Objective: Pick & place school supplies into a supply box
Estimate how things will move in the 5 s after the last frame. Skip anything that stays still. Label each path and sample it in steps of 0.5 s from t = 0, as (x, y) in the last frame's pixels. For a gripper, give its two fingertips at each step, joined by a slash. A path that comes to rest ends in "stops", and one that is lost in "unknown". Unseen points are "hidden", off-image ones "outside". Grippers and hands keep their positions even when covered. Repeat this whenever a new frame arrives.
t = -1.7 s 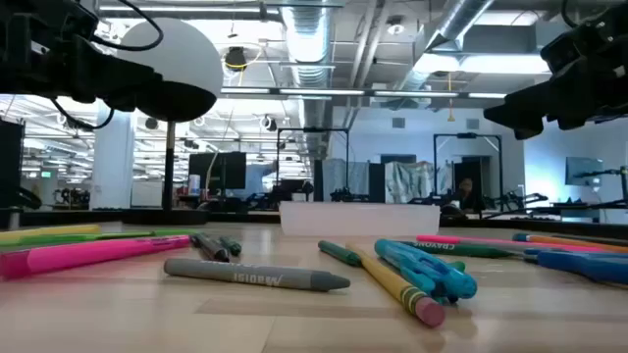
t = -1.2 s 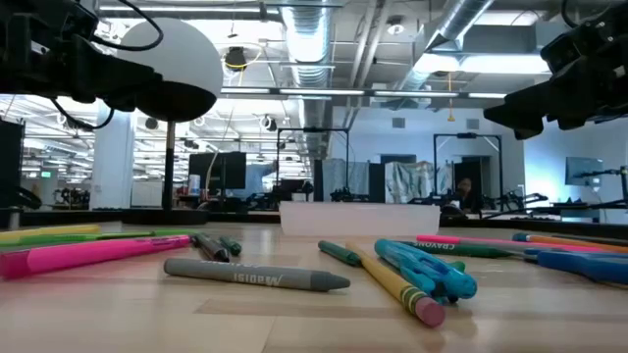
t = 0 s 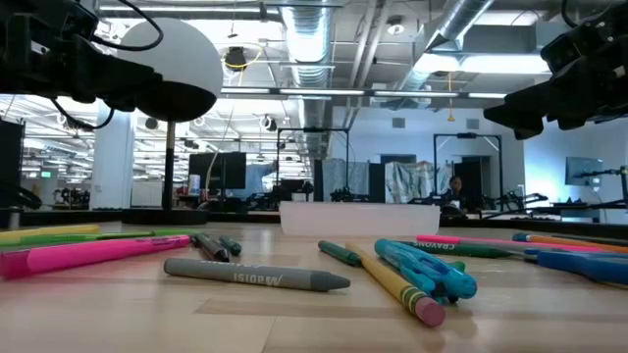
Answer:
robot's left gripper: (162, 79)/(155, 74) (162, 79)/(155, 74) (162, 78)/(155, 71) (163, 41)/(157, 35) outside outside outside outside (215, 33)/(207, 29) (184, 97)/(177, 95) (174, 99)/(166, 96)
robot's right gripper: (504, 103)/(484, 115) (504, 103)/(484, 115) (506, 90)/(486, 107) (494, 32)/(480, 51) (497, 16)/(483, 38) (494, 20)/(483, 39) outside/(489, 20) outside (430, 20)/(425, 34) (428, 102)/(432, 110) (481, 167)/(494, 171)

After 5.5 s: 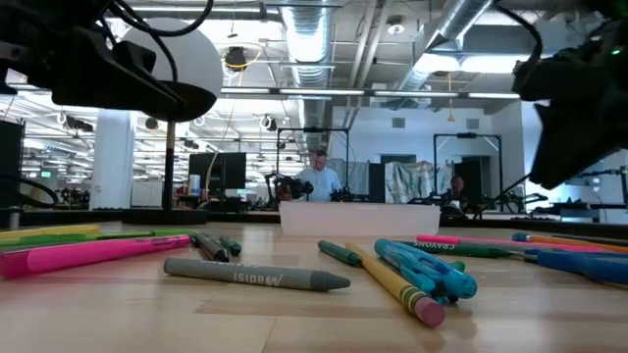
black pen: (603, 242) (603, 242) (603, 242) (603, 242) (603, 242) (607, 242) (610, 234) (495, 188) (397, 168) (369, 200) (352, 228)
orange pen with blue tip: (580, 243) (580, 243) (580, 243) (580, 243) (580, 243) (559, 243) stops
robot's right gripper: (536, 182)/(546, 187) (610, 202)/(619, 207) (621, 238)/outside outside outside outside outside (504, 176)/(504, 176) (378, 162)/(378, 162) (373, 206)/(374, 204) (357, 193)/(358, 189)

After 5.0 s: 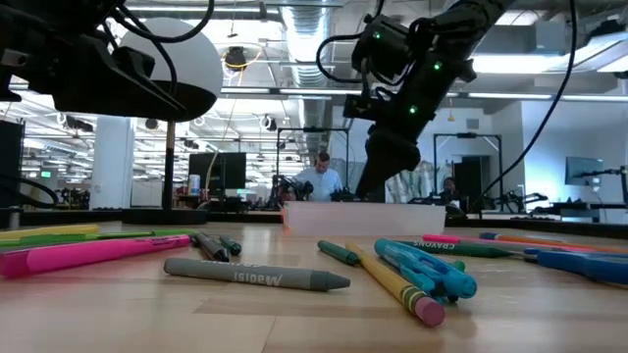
yellow highlighter: (35, 233) (35, 233) (35, 233) (35, 233) (35, 233) (35, 233) (36, 233) (37, 233) (38, 233) (51, 233) (64, 233)
robot's left gripper: (185, 111)/(178, 112) (183, 121)/(179, 118) (205, 60)/(198, 49) (178, 110)/(182, 101) (92, 180)/(98, 182) (76, 173)/(83, 179) (35, 207)/(49, 217) (33, 225)/(48, 232) (29, 249)/(42, 255) (41, 251)/(43, 255) (50, 251)/(49, 254)
robot's right gripper: (357, 193)/(358, 189) (384, 138)/(386, 135) (446, 72)/(441, 77) (458, 98)/(454, 102) (468, 113)/(464, 118) stops

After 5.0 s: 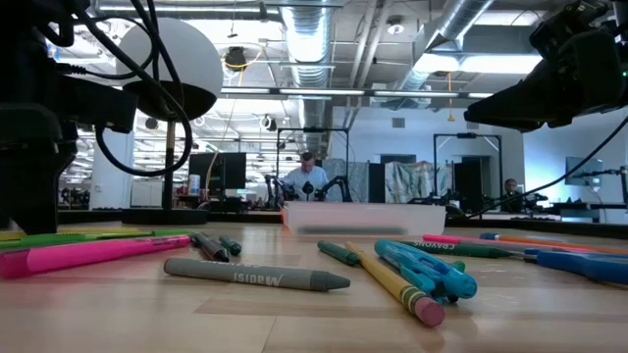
yellow highlighter: (64, 233) (70, 233) (91, 229) (122, 220) (203, 190) (281, 175) (336, 178) (340, 211) (341, 225) stops
robot's left gripper: (50, 251)/(49, 254) (70, 249)/(70, 250) (110, 233)/(110, 234) (132, 222)/(132, 223) (214, 184)/(215, 185) (315, 152)/(317, 152) (342, 177)/(343, 177) (343, 174)/(346, 174) (344, 171)/(351, 173) (276, 141)/(274, 146) (221, 94)/(221, 100)
robot's right gripper: (468, 110)/(464, 115) (468, 112)/(464, 117) (468, 112)/(464, 117) (468, 112)/(464, 117) (468, 112)/(464, 116) (468, 114)/(465, 118) (469, 119)/(466, 123) (469, 120)/(466, 123) (476, 146)/(473, 151) (505, 154)/(500, 163) (505, 197)/(510, 203)

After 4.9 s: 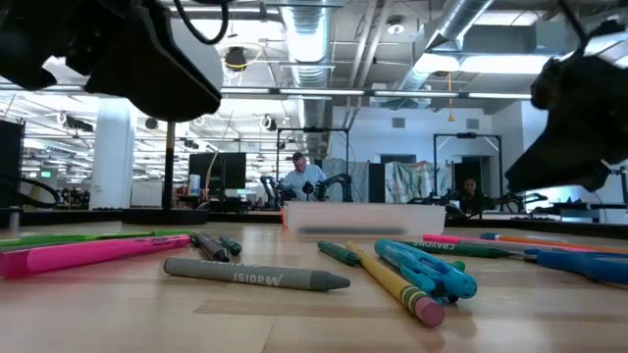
dark teal pen: (555, 238) (555, 239) (553, 239) (555, 238) (559, 236) (562, 234) (484, 196) (406, 157) (380, 200) (378, 227) (378, 227)
robot's left gripper: (222, 98)/(221, 105) (220, 95)/(220, 102) (217, 102)/(217, 109) (215, 105)/(215, 113) (215, 107)/(214, 114) (214, 107)/(214, 115) (209, 113)/(208, 121) (209, 113)/(208, 122) (208, 114)/(208, 122) (208, 114)/(208, 122) (184, 151)/(175, 158)
robot's right gripper: (506, 183)/(508, 192) (514, 225)/(521, 224) (537, 249)/(543, 245) (573, 259)/(573, 257) (569, 256)/(569, 255) (556, 233)/(556, 233) (501, 183)/(501, 183) (412, 161)/(412, 161) (390, 204)/(390, 203) (384, 203)/(384, 197) (388, 130)/(388, 125)

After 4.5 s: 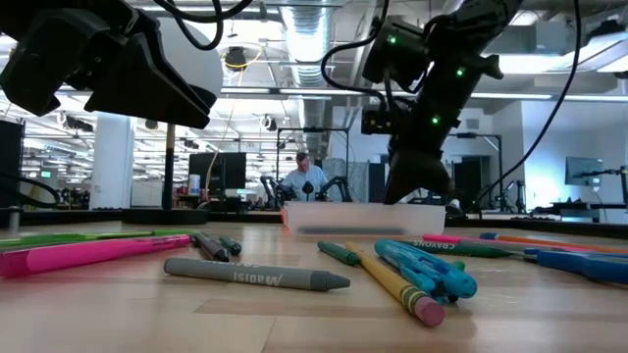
light green pen: (100, 238) (100, 238) (100, 238) (100, 238) (100, 238) (100, 238) (101, 238) (106, 237) (112, 233) (152, 207) (240, 171)
dark green crayon: (230, 245) (230, 245) (230, 245) (230, 245) (230, 245) (230, 245) (234, 245) (255, 244) (277, 244) (298, 244) (309, 244)
robot's left gripper: (208, 114)/(208, 122) (184, 151)/(175, 158) (148, 191)/(143, 199) (140, 207)/(138, 214) (131, 225)/(128, 232) (123, 248)/(119, 255) (105, 258)/(104, 260) (110, 256)/(109, 258) (117, 253)/(116, 254) (154, 204)/(154, 205) (265, 170)/(266, 171)
robot's right gripper: (384, 203)/(384, 197) (388, 130)/(388, 125) (425, 89)/(424, 89) (447, 71)/(440, 72) (461, 68)/(452, 70) (460, 89)/(451, 89) (460, 89)/(451, 90) (461, 90)/(452, 90) (461, 93)/(452, 93) (462, 101)/(453, 101) (462, 101)/(453, 101)

